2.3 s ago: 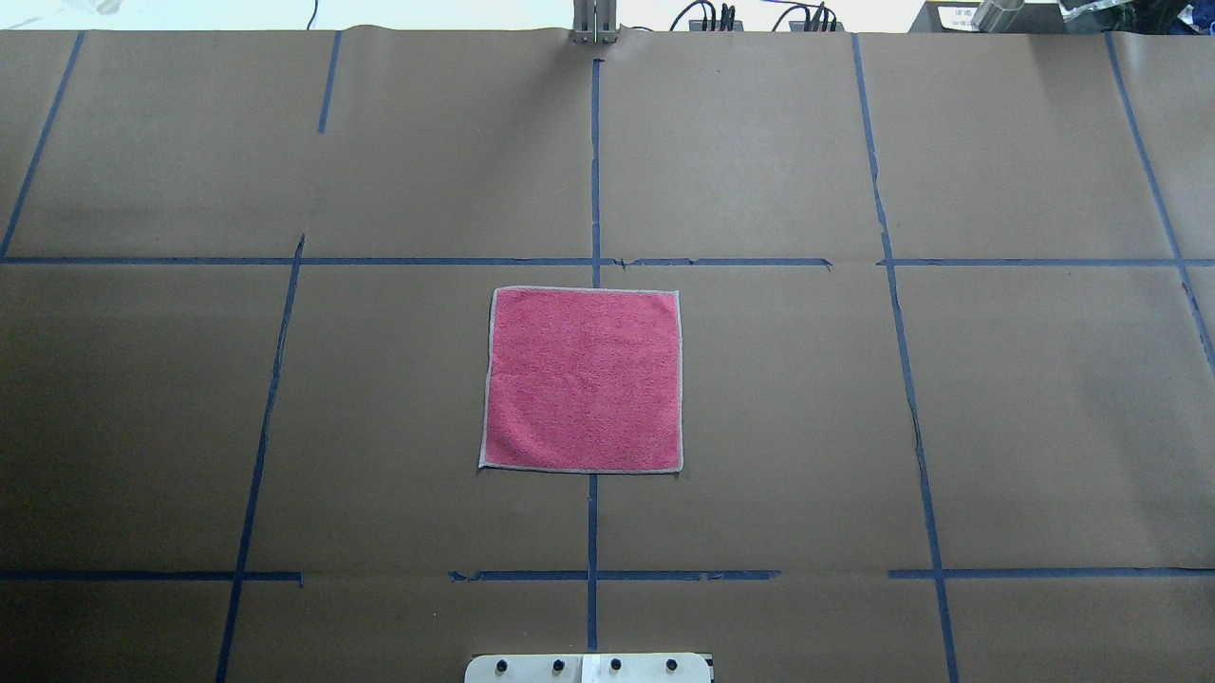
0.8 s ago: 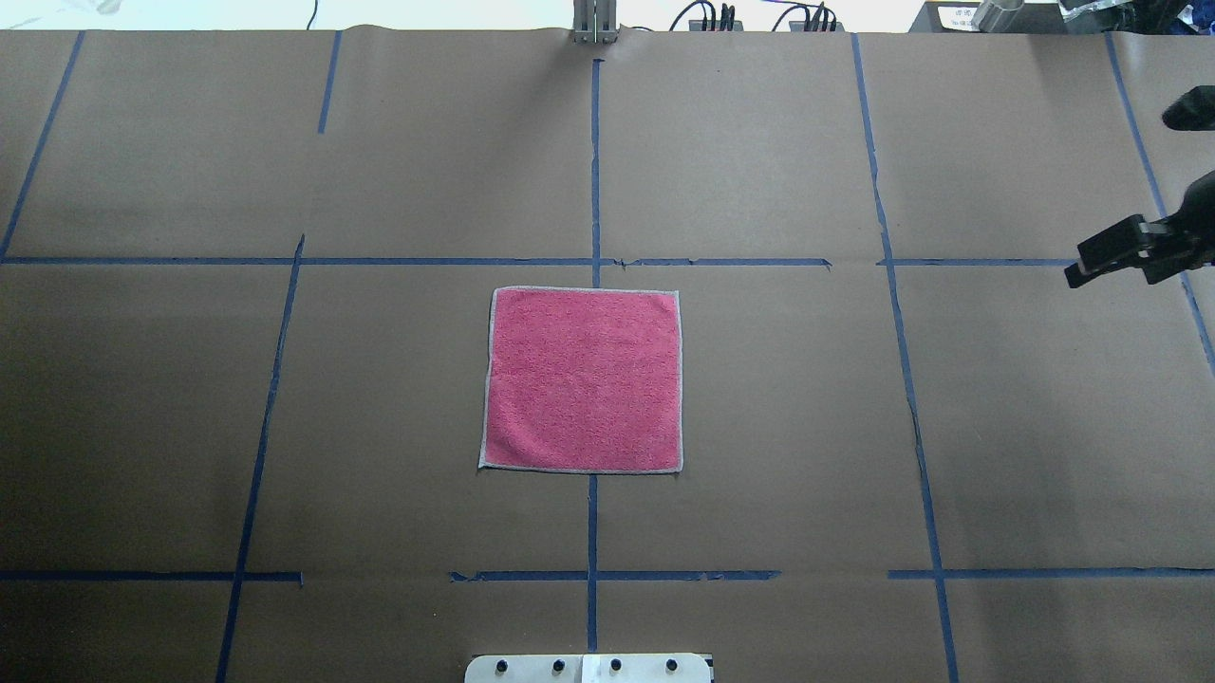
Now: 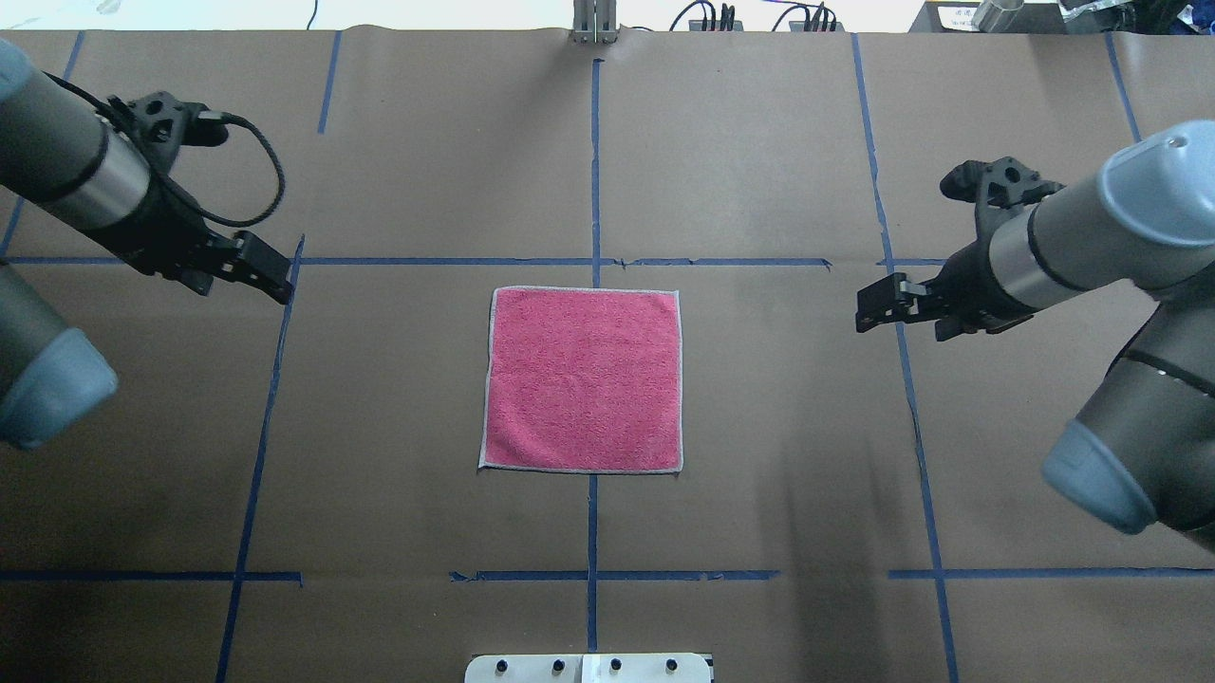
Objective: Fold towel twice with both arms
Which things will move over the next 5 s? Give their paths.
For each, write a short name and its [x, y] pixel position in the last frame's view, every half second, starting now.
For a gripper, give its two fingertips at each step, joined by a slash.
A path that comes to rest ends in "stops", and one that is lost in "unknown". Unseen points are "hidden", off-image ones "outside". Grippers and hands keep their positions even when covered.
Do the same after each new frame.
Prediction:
robot's left gripper: [258, 316]/[333, 321] [371, 403]/[448, 401] [432, 450]/[502, 440] [467, 453]/[513, 439] [473, 455]/[512, 442] [478, 458]/[512, 448] [492, 461]/[510, 456] stops
robot's right gripper: [814, 343]/[888, 354] [711, 399]/[786, 413] [658, 421]/[735, 437] [655, 423]/[732, 440] [657, 424]/[734, 441] [658, 424]/[734, 441] [659, 425]/[736, 442] [658, 429]/[734, 447] [653, 431]/[717, 458] [648, 441]/[695, 467] [661, 444]/[697, 464]

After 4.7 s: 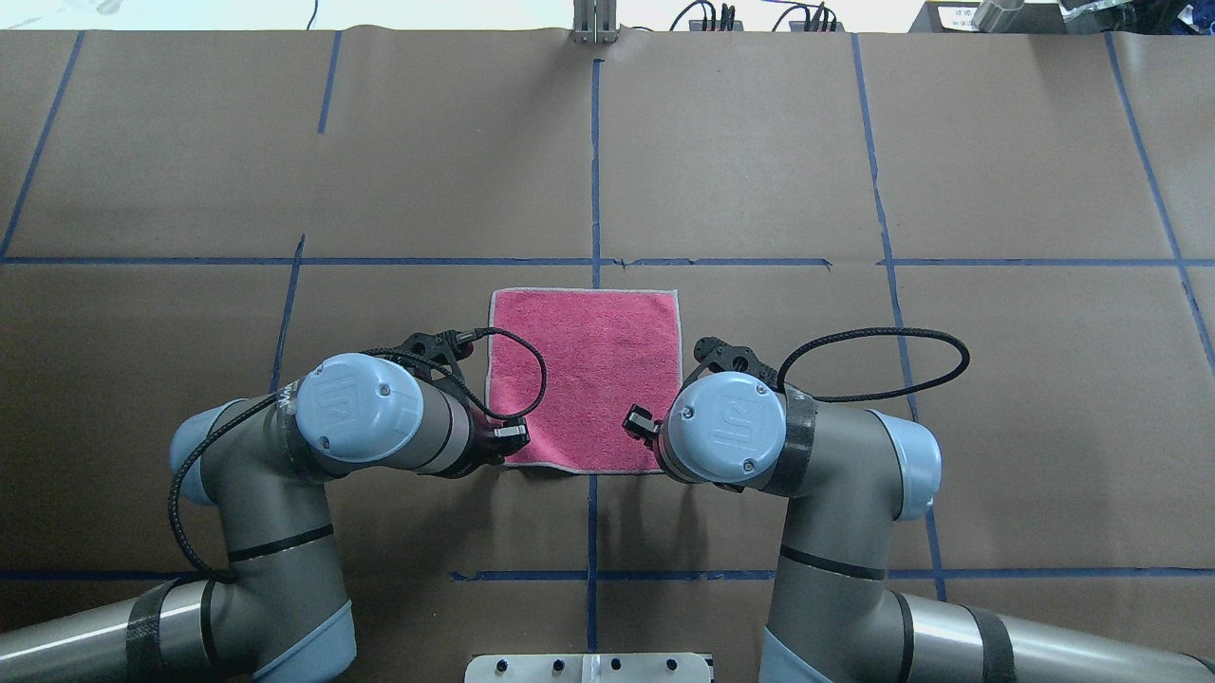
robot's left gripper: [501, 458]/[501, 458] [501, 458]/[501, 458] [500, 458]/[500, 458] [501, 458]/[501, 458] [502, 458]/[502, 458] [508, 455]/[509, 455] [499, 446]/[500, 446] [492, 435]/[493, 435] [506, 401]/[506, 401] [516, 374]/[516, 374] [514, 354]/[514, 354]
robot's right gripper: [654, 443]/[695, 466] [662, 445]/[696, 464] [664, 447]/[693, 463] [667, 449]/[690, 462] [675, 456]/[676, 456] [671, 453]/[671, 453] [681, 453]/[681, 454] [689, 442]/[689, 442] [685, 397]/[686, 397] [676, 357]/[676, 357] [678, 332]/[678, 332]

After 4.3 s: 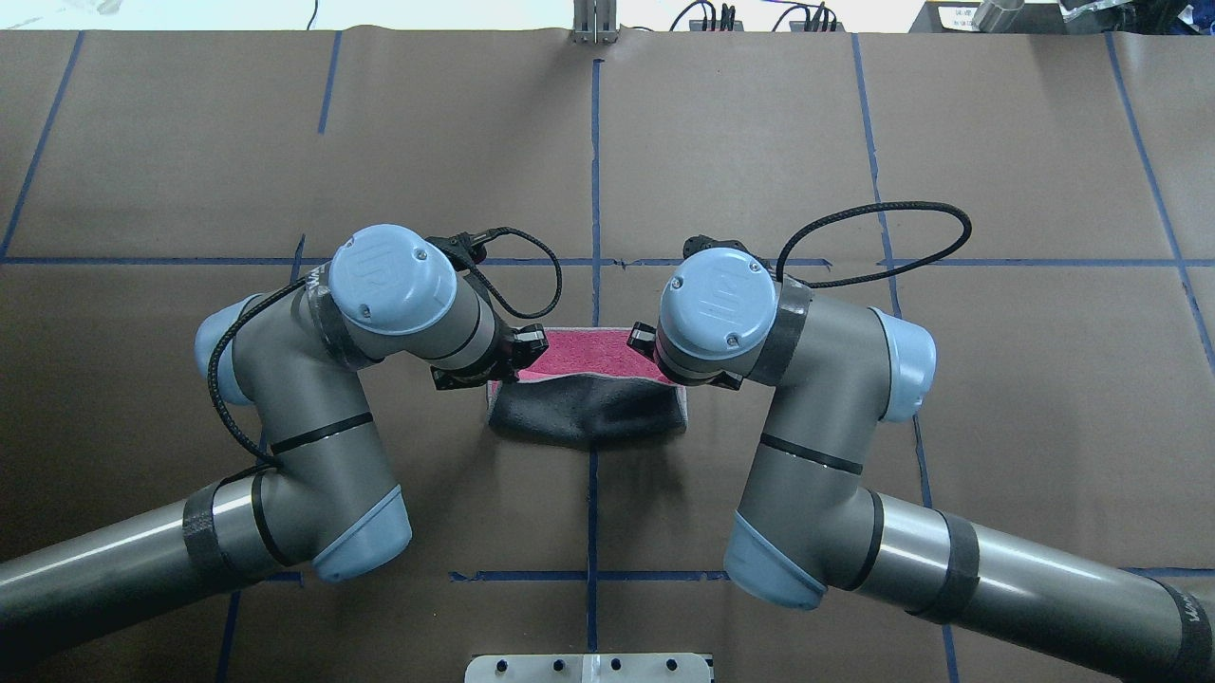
pink and grey towel: [587, 383] [587, 380] [587, 376] [587, 373] [587, 372] [587, 372] [587, 372] [587, 372] [587, 372] [587, 372] [568, 365]
robot's left gripper: [514, 381]/[514, 381] [516, 362]/[517, 362] [509, 344]/[509, 344] [503, 343]/[522, 337] [468, 341]/[534, 320] [459, 367]/[527, 347] [483, 405]/[536, 388] [484, 408]/[529, 393] [484, 408]/[523, 396] [500, 405]/[509, 402] [492, 379]/[493, 379]
robot's right gripper: [680, 370]/[681, 370] [676, 338]/[677, 338] [683, 329]/[684, 330] [677, 324]/[691, 330] [677, 295]/[733, 311] [760, 273]/[834, 276] [814, 275]/[890, 269] stops

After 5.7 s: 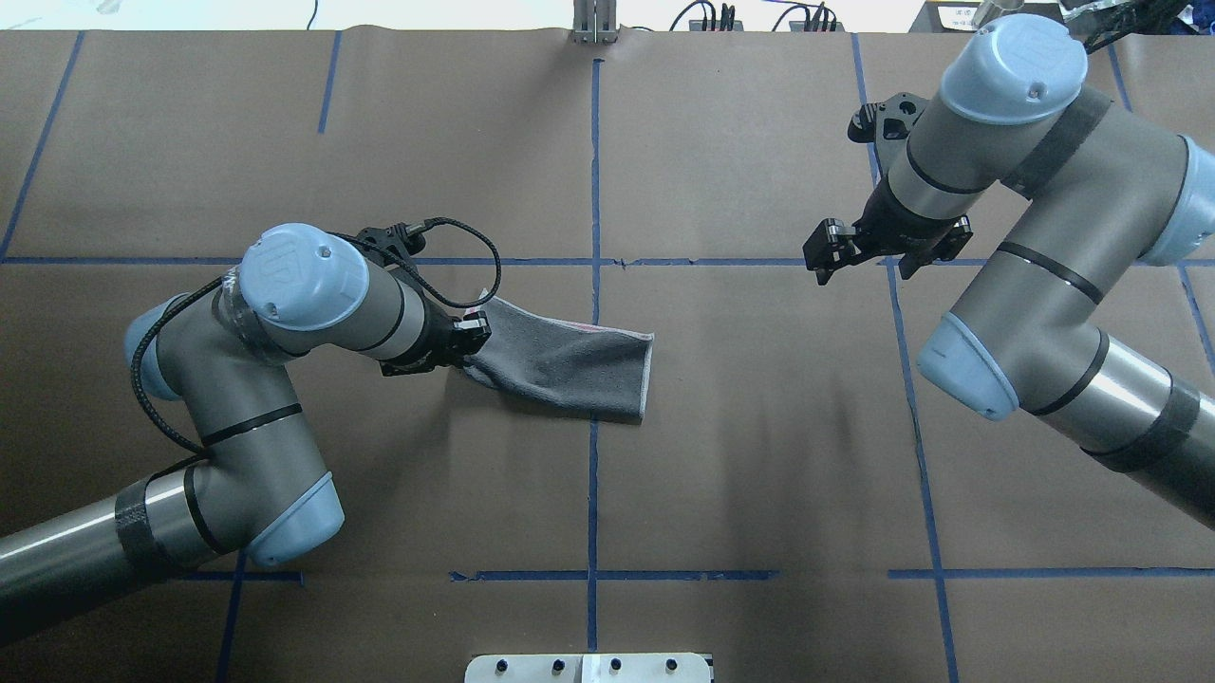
pink and grey towel: [556, 362] [585, 372] [608, 359] [630, 347] [630, 330] stops
robot's left gripper: [481, 363]/[482, 363] [566, 375]/[567, 374] [660, 354]/[662, 354] [685, 335]/[686, 334] [657, 291]/[659, 290] [641, 272]/[675, 252] [607, 269]/[677, 244] [429, 250]/[504, 253] [177, 193]/[244, 214] outside/[9, 225] outside
robot's right gripper: [822, 279]/[898, 274] [824, 279]/[900, 274] [832, 284]/[908, 278] [847, 275]/[921, 265] [852, 272]/[926, 261] [854, 274]/[928, 263] [874, 277]/[948, 264] [964, 258]/[1036, 237] [1176, 263]/outside outside outside

